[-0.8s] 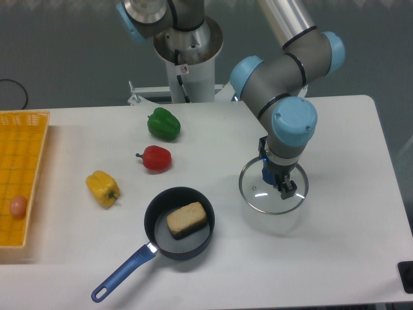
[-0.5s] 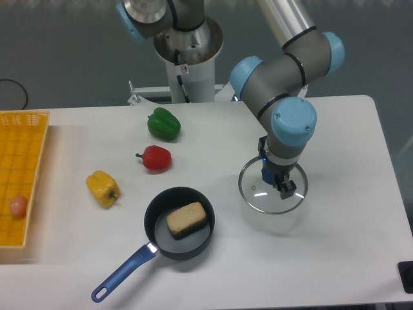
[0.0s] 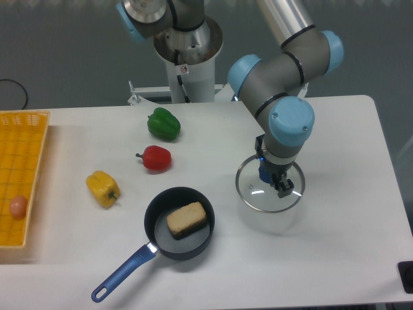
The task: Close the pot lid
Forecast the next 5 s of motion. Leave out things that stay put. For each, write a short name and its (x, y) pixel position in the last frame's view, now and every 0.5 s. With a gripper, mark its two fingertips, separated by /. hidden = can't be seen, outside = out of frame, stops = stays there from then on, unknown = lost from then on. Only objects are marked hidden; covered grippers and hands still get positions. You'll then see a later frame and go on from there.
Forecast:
glass lid with blue knob: (270, 184) (254, 183) (229, 189) (210, 194) (193, 199) (181, 203) (177, 206) (179, 211) (180, 215) stops
gripper: (276, 185)/(266, 166) (259, 184)/(248, 165) (234, 188)/(222, 170) (213, 194)/(200, 175) (198, 198)/(184, 180) (186, 203)/(172, 185) (182, 207)/(168, 190) (183, 211)/(169, 193) (186, 217)/(171, 199) (186, 219)/(171, 202) (185, 221)/(170, 204)

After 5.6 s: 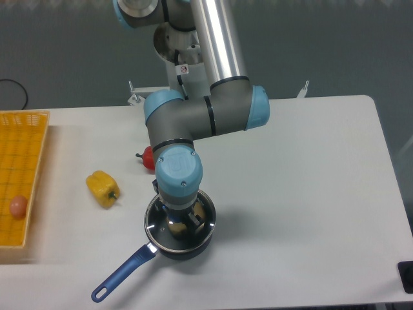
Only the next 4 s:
gripper: (185, 221)/(170, 204) (185, 221)/(170, 204) (185, 221)/(168, 203) (184, 221)/(168, 203) (186, 222)/(168, 201) (188, 223)/(166, 197) (188, 220)/(164, 193) (215, 200)/(193, 171) (292, 175)/(275, 143)

